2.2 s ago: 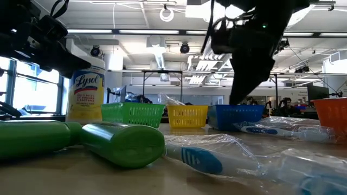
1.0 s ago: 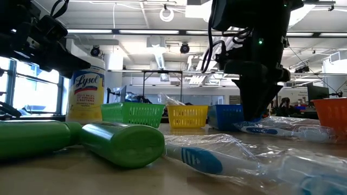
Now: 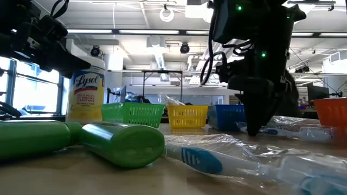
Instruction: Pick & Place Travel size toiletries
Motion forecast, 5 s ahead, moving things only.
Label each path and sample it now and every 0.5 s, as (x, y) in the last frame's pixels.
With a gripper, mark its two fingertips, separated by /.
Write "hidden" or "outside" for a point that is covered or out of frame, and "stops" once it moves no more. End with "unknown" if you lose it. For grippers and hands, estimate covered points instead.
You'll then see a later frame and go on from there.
plastic-wrapped blue and white toothbrush: (285, 132) (266, 111) (253, 79) (268, 1) (270, 11) (276, 26) (264, 28) (231, 34) (203, 59) (177, 82) (180, 88)
robot's right gripper: (251, 138)/(258, 134) (240, 136)/(241, 136) (210, 57)/(209, 58) outside outside outside (257, 1)/(256, 3) (217, 20)/(216, 21) (178, 33)/(178, 33) (166, 69)/(165, 69) (174, 82)/(173, 82)

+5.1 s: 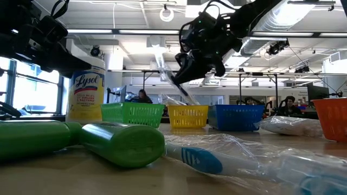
plastic-wrapped blue and white toothbrush: (180, 89) (181, 90) (181, 97) (180, 100) stops
robot's left gripper: (89, 70)/(89, 70) (89, 69)/(89, 69) (89, 69)/(89, 69) (89, 69)/(89, 69) (89, 69)/(89, 69) (89, 70)/(89, 70) (89, 70)/(89, 70) (88, 71)/(88, 71) (90, 65)/(90, 65) (97, 37)/(97, 37) (132, 42)/(132, 42)
robot's right gripper: (174, 82)/(173, 82) (174, 84)/(173, 83) (173, 89)/(172, 89) (174, 90)/(169, 88) (180, 56)/(174, 57) outside outside (276, 11)/(276, 11) (274, 22)/(273, 22) stops

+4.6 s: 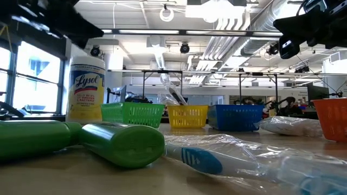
black razor: hidden hidden hidden hidden (88, 133) (92, 132) (105, 97) (104, 65) (90, 51) (75, 36) (83, 45)
green bottle: (122, 144) (122, 144) (122, 144) (119, 143) (114, 142) stops
green bottle: (34, 139) (34, 139) (34, 139) (26, 140) (13, 142) stops
robot's left gripper: (103, 35)/(103, 35) (136, 48)/(135, 48) (146, 100)/(140, 91) (134, 139)/(127, 142) (133, 143)/(125, 150) (130, 146)/(126, 148) (138, 110)/(138, 110) (121, 6)/(120, 5) outside (68, 14)/(68, 14) (101, 3)/(101, 3)
robot's right gripper: (274, 22)/(274, 22) (275, 25)/(275, 25) (275, 29)/(275, 29) (275, 30)/(275, 30) (275, 30)/(275, 30) (275, 30)/(275, 30) (275, 30)/(275, 31) (275, 31)/(275, 31) (275, 31)/(275, 31) (272, 33)/(272, 33) (272, 33)/(272, 33)

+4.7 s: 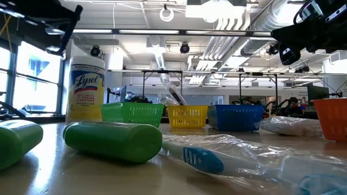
black razor: (69, 30) (93, 54) (116, 78) (132, 95) (136, 100) hidden hidden hidden hidden hidden hidden
robot's left gripper: (79, 17)/(79, 17) (116, 15)/(116, 16) (141, 70)/(140, 70) (144, 96)/(143, 97) (145, 108)/(144, 108) (145, 117)/(141, 118) (145, 83)/(139, 83) (133, 19)/(129, 15) (115, 43)/(115, 43) (112, 52)/(112, 52) (106, 65)/(106, 65)

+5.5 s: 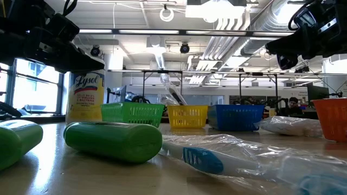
white vanity pack pouch: (292, 126) (292, 126) (292, 126) (292, 126) (292, 126) (292, 126) (292, 126) (292, 126) (292, 127) (290, 126) (277, 110)
robot's right gripper: (267, 45)/(266, 45) (263, 47)/(263, 47) (259, 45)/(259, 45) (255, 34)/(255, 34) (251, 47)/(251, 47) (255, 56)/(255, 56) (270, 87)/(262, 89) (290, 103)/(285, 103) (284, 112)/(279, 115) (283, 124)/(278, 124) (273, 114)/(273, 114)

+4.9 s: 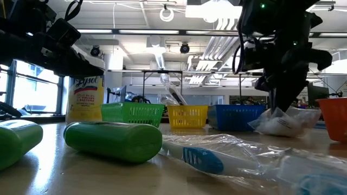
white vanity pack pouch: (285, 122) (246, 63) (229, 29) (230, 10) (234, 6) (231, 9) (232, 11) (216, 14) (201, 1) hidden hidden
robot's left gripper: (103, 72)/(103, 72) (102, 59)/(102, 59) (112, 25)/(94, 18) (173, 6)/(165, 6) outside/(188, 3) (206, 2)/(197, 8) (204, 6)/(203, 6) (200, 8)/(200, 8) outside outside outside
robot's right gripper: (276, 120)/(276, 120) (239, 65)/(239, 65) (220, 23)/(220, 23) (226, 2)/(226, 2) (228, 2)/(228, 2) (224, 5)/(224, 5) (222, 6)/(222, 6) outside/(219, 2) outside outside (288, 9)/(288, 9)

